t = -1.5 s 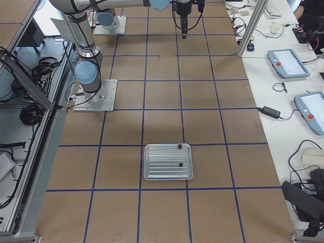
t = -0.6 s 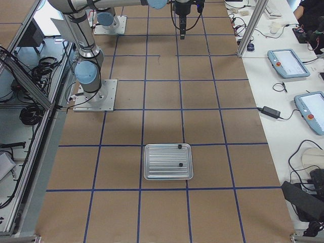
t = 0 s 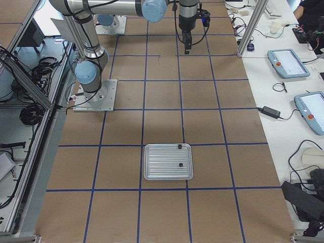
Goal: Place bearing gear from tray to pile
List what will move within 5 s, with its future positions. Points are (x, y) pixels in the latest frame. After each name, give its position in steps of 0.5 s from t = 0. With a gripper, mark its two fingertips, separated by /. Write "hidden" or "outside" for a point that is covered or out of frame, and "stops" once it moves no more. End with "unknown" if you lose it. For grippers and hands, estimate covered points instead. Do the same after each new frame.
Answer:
small black bearing gear: (181, 165) (181, 165) (181, 165) (181, 165) hidden hidden hidden hidden hidden (182, 120) (180, 89)
robot's right gripper: (185, 43)/(187, 54) (186, 83)/(190, 97) (184, 128)/(190, 143) (180, 150)/(186, 166) (177, 158)/(182, 172) (177, 159)/(181, 173) (177, 160)/(181, 172) (178, 164)/(179, 168) (179, 160)/(180, 164) (180, 123)/(180, 127) (176, 75)/(176, 79)

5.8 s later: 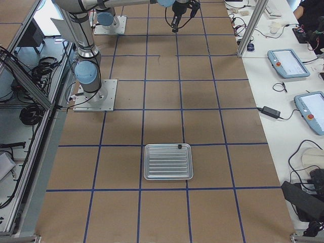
small black bearing gear: (175, 31) (173, 32) (171, 34) (172, 45) (173, 48) stops
robot's left gripper: outside outside outside outside outside outside/(179, 1) (180, 20)/(181, 27) (173, 38)/(174, 46) (173, 41)/(174, 48) (173, 43)/(174, 50) (173, 45)/(174, 48)
robot's right gripper: (175, 30)/(174, 32) (173, 26)/(172, 28) (171, 32)/(170, 34) (172, 31)/(170, 35) (177, 29)/(173, 37) (181, 45)/(181, 55) (179, 80)/(184, 92) (180, 118)/(190, 129) (181, 139)/(194, 146) (181, 144)/(193, 148) (177, 146)/(189, 150)

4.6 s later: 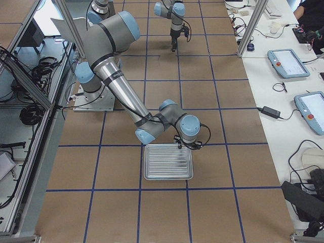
small black bearing gear: (180, 146) hidden hidden hidden hidden hidden hidden hidden (182, 65) (179, 52) (176, 40)
robot's left gripper: (173, 43)/(174, 50) (174, 45)/(174, 48) (178, 35)/(178, 37) (179, 8)/(178, 10) outside (171, 1)/(170, 3) outside/(169, 3) outside outside/(184, 3) (183, 7)/(185, 12) (182, 10)/(184, 15)
robot's right gripper: (180, 144)/(193, 148) (176, 146)/(189, 150) (175, 147)/(187, 151) (176, 147)/(186, 151) (178, 147)/(183, 149) (178, 146)/(182, 148) (179, 133)/(183, 135) (181, 95)/(185, 97) (179, 59)/(182, 62) (176, 40)/(177, 43) (175, 36)/(176, 38)

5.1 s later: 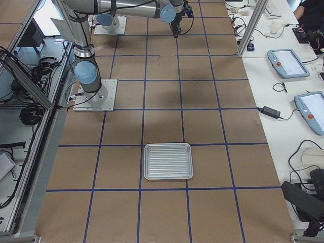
small black bearing gear: (176, 37) (172, 45) (169, 54) (168, 58) (168, 58) (168, 58) (168, 56) (170, 53) (172, 49) hidden hidden
robot's left gripper: (181, 10)/(183, 15) (179, 12)/(181, 17) (176, 21)/(178, 27) (172, 39)/(174, 46) (167, 50)/(168, 58) (167, 51)/(168, 57) (167, 52)/(168, 57) (168, 54)/(168, 57) (171, 47)/(172, 49) (175, 19)/(175, 21) (171, 2)/(170, 4)
robot's right gripper: (175, 36)/(176, 38) (174, 31)/(178, 39) (180, 29)/(185, 37) (183, 33)/(188, 42) (175, 39)/(177, 47) (178, 35)/(179, 45) (177, 35)/(176, 44) stops

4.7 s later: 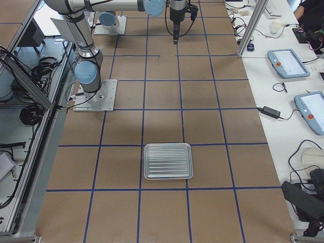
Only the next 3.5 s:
robot's left gripper: (174, 9)/(173, 11) (169, 2)/(169, 4) (169, 6)/(168, 7) (168, 4)/(167, 6) (169, 4)/(168, 6) outside/(170, 3) outside outside

